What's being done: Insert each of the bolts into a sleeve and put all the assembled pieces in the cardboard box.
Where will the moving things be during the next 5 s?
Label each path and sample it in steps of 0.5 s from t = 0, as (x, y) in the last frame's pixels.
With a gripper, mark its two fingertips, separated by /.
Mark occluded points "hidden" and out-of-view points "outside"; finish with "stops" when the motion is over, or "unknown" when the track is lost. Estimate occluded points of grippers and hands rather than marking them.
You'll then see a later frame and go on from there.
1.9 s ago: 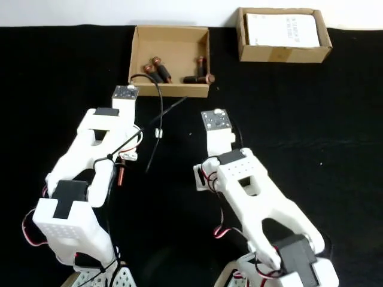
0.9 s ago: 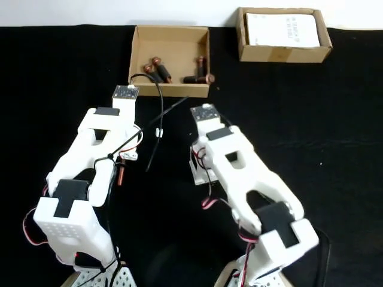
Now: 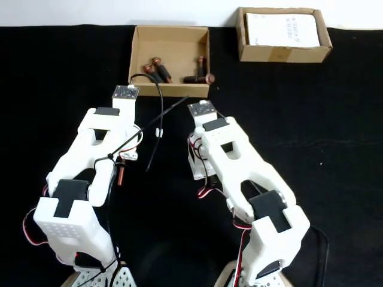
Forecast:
copper bolt: (122, 169) (120, 161) (119, 154) (132, 118) (150, 110) (164, 110) (177, 109) (184, 111) (185, 114) (187, 118) (183, 141)
black sleeve: hidden hidden hidden (199, 161) (181, 155) (180, 152) (183, 149) stops
left gripper: (119, 163)/(126, 164) (118, 156)/(125, 157) (116, 148)/(123, 149) (127, 112)/(137, 113) (144, 104)/(156, 108) (158, 103)/(171, 107) (172, 101)/(184, 105) (178, 103)/(190, 107) (180, 107)/(192, 111) (183, 112)/(194, 115) (175, 131)/(190, 141)
right gripper: (207, 176)/(218, 172) (220, 167)/(232, 164) (233, 158)/(245, 155) (201, 163)/(215, 160) (174, 158)/(188, 152) (172, 155)/(186, 148) (176, 152)/(189, 146) stops

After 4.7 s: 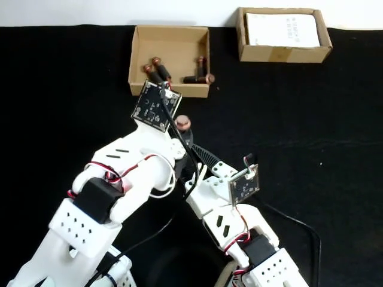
copper bolt: (182, 132) (183, 148) (211, 120) (202, 98) (193, 76) (186, 62) (180, 66) (174, 72) stops
black sleeve: (186, 150) (184, 149) (211, 121) (202, 99) (193, 77) (186, 64) (180, 68) (174, 73) stops
left gripper: (178, 127)/(189, 130) (172, 134)/(191, 149) (111, 98)/(116, 100) (102, 116)/(108, 118) (94, 134)/(99, 136) (89, 145)/(94, 146) (89, 145)/(94, 146) (89, 145)/(94, 146) (96, 150)/(101, 151) (106, 169)/(110, 171) (110, 174)/(114, 175)
right gripper: (179, 153)/(192, 147) (178, 151)/(191, 145) (203, 118)/(218, 116) (195, 97)/(209, 95) (186, 76)/(199, 74) (180, 63)/(192, 62) (178, 64)/(193, 62) (181, 64)/(200, 62) (196, 68)/(217, 65) (232, 111)/(251, 109) (257, 172)/(270, 173)

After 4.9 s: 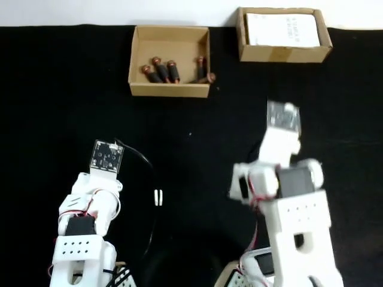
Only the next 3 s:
left gripper: (108, 174)/(113, 175) (116, 174)/(120, 175) stops
right gripper: (254, 168)/(269, 169) (270, 190)/(276, 191) (270, 193)/(276, 194) (270, 195)/(276, 196) stops

